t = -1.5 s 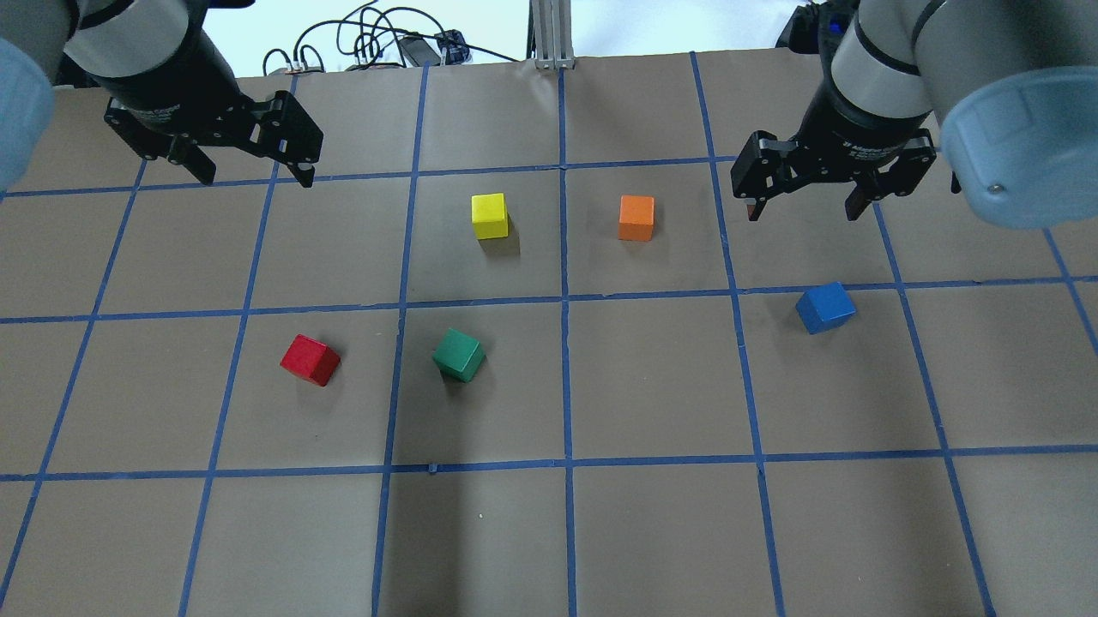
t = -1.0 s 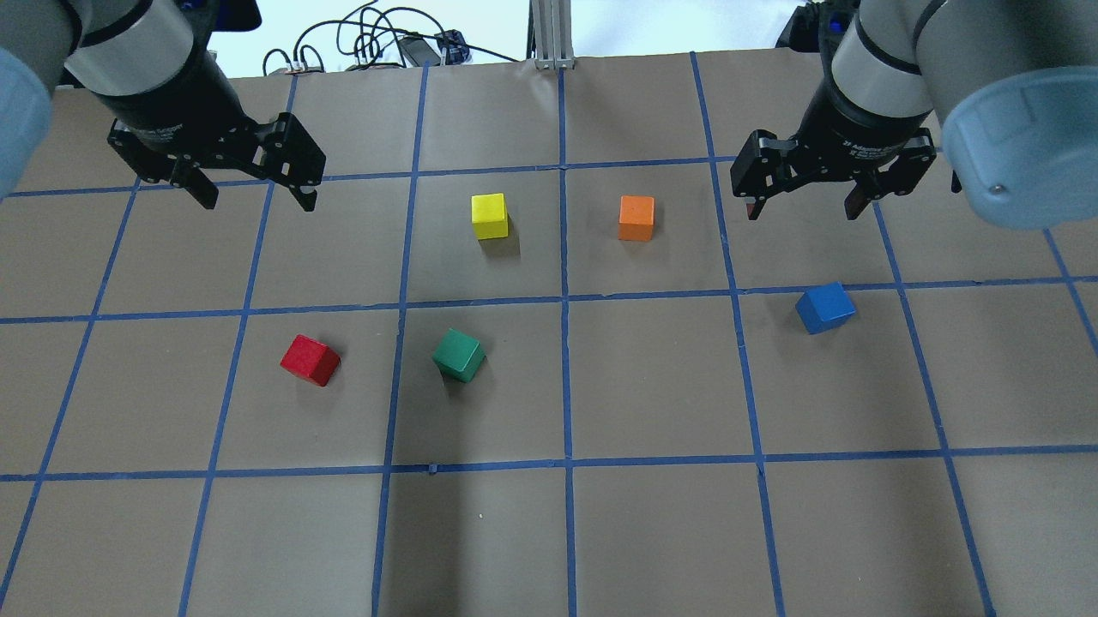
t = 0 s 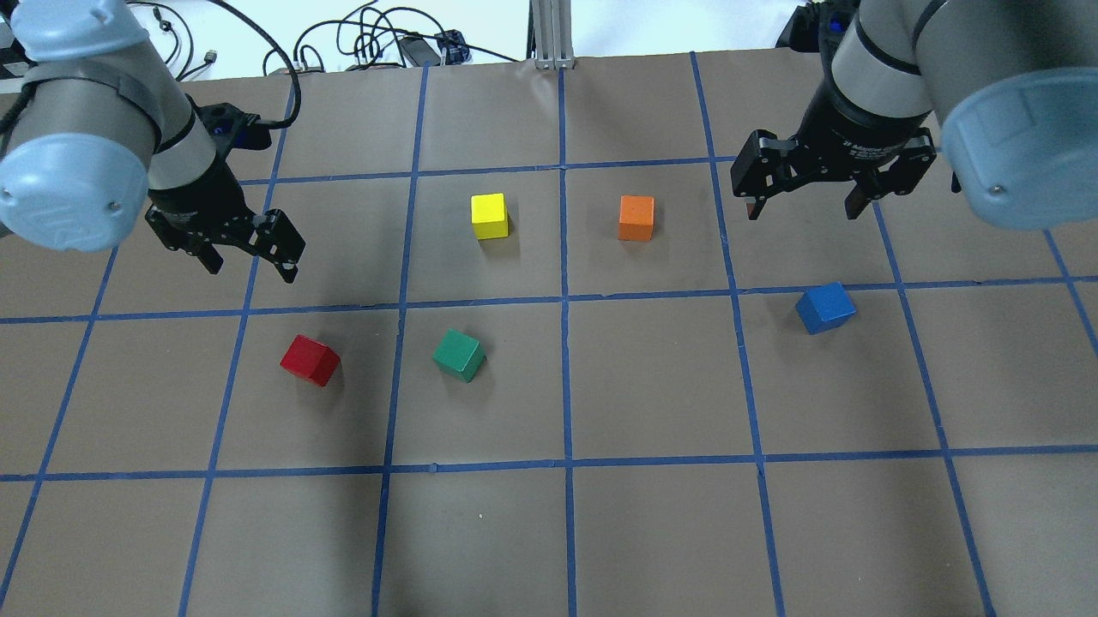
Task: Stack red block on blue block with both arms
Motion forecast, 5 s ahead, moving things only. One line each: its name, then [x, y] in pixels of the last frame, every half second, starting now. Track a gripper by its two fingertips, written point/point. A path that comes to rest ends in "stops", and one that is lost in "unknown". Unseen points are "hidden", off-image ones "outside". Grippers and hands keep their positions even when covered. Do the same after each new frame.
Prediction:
red block: [311, 360] [311, 360] [311, 360] [311, 360] [340, 292] [449, 261] [539, 285] [564, 300] stops
robot's left gripper: [220, 269]/[290, 276] [261, 313]/[319, 329] [282, 353]/[337, 368] [290, 345]/[332, 357] [316, 280]/[351, 289] [440, 249]/[478, 252] [528, 274]/[564, 274] [543, 289]/[581, 289] [480, 241]/[543, 244] [365, 209]/[436, 215] [256, 195]/[343, 198]
robot's right gripper: [754, 211]/[845, 211] [754, 212]/[844, 212] [754, 212]/[844, 212] [754, 212]/[845, 211] [754, 212]/[845, 212] [755, 212]/[845, 212] [755, 212]/[845, 212] [755, 212]/[845, 212] [755, 221]/[845, 218] [753, 241]/[838, 240] [692, 226]/[767, 225]

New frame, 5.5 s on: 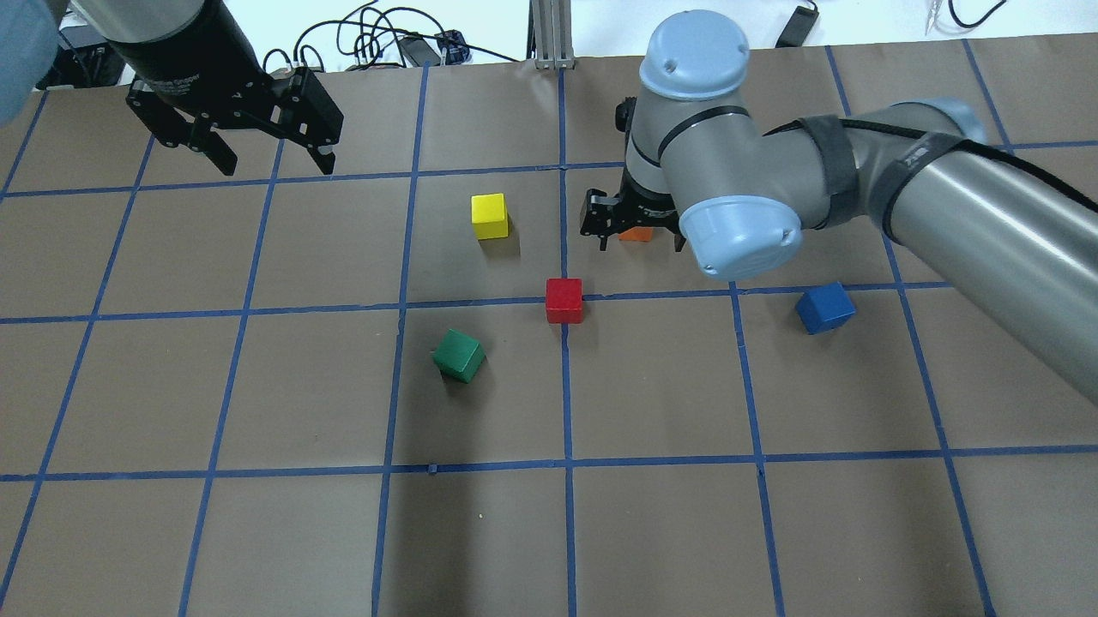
red block: [564, 300] [564, 300] [564, 300] [564, 300] [564, 297] [584, 256] [706, 213] [803, 228] [836, 253] [840, 261] [844, 268]
robot's right gripper: [611, 242]/[680, 243] [564, 265]/[628, 265] [538, 285]/[599, 285] [537, 294]/[595, 294] [546, 291]/[581, 291] [562, 253]/[600, 253] [686, 201]/[729, 203] [793, 221]/[837, 217] [823, 253]/[864, 245] [837, 259]/[876, 249] [824, 262]/[861, 254]

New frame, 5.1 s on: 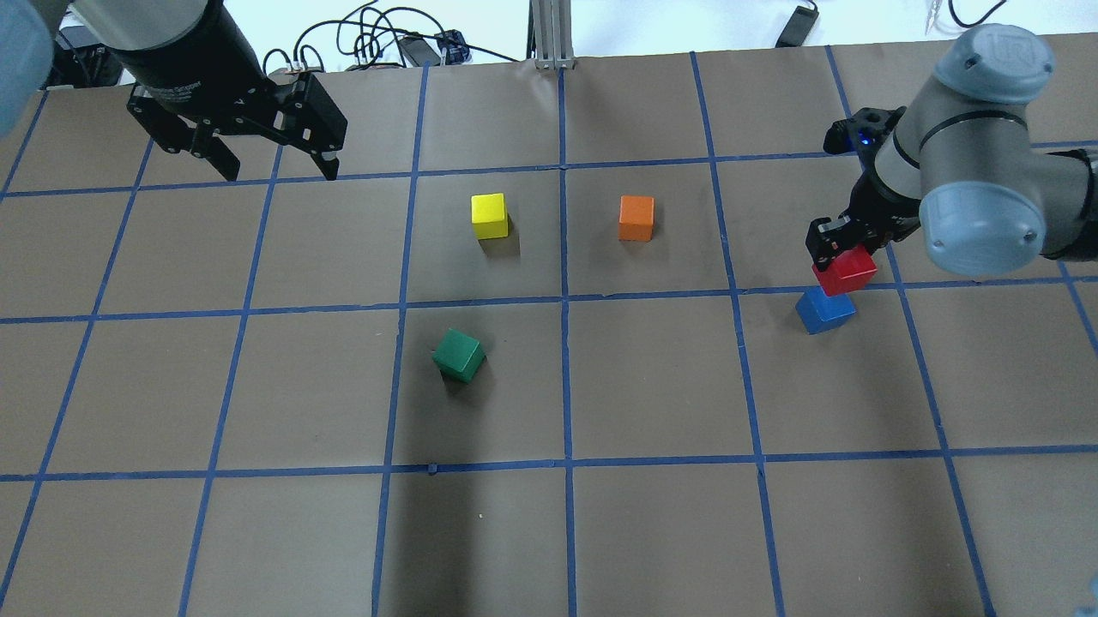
robot's right gripper: [822, 263]/[859, 254] [816, 277]/[852, 269] [817, 282]/[853, 274] [817, 281]/[853, 273] [814, 284]/[861, 272] [817, 264]/[881, 250] [851, 215]/[930, 207] [820, 193]/[906, 186] [787, 206]/[876, 197] [766, 202]/[857, 198] [775, 198]/[868, 195]

